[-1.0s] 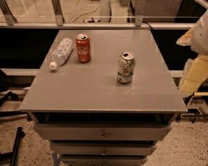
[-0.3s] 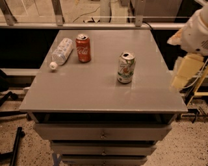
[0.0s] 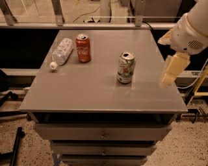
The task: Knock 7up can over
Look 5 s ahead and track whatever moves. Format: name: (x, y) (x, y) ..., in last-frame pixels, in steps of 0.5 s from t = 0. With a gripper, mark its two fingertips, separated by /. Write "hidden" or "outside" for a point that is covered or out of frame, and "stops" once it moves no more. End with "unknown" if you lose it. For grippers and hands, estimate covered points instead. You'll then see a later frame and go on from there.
7up can: (126, 67) (126, 67) (126, 67) (126, 67) (126, 67) (126, 67) (132, 66) (140, 66) (147, 69) (149, 71) (145, 72)
robot gripper: (163, 86)/(159, 42) (153, 82)/(150, 41) (148, 78)/(145, 41) (140, 77)/(137, 44) (132, 75)/(129, 47) (124, 72)/(122, 52) (127, 69)/(125, 53) (135, 70)/(133, 53) (141, 74)/(138, 58) (138, 80)/(135, 63) (134, 81)/(131, 64)

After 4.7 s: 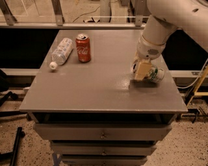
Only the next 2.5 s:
7up can: (148, 72) (143, 73) (142, 73) (141, 73) (139, 74) (139, 72)
robot gripper: (137, 80)/(134, 64) (132, 81)/(129, 65) (130, 82)/(128, 65) (129, 82)/(127, 65) (130, 86)/(126, 63) (137, 87)/(132, 56)

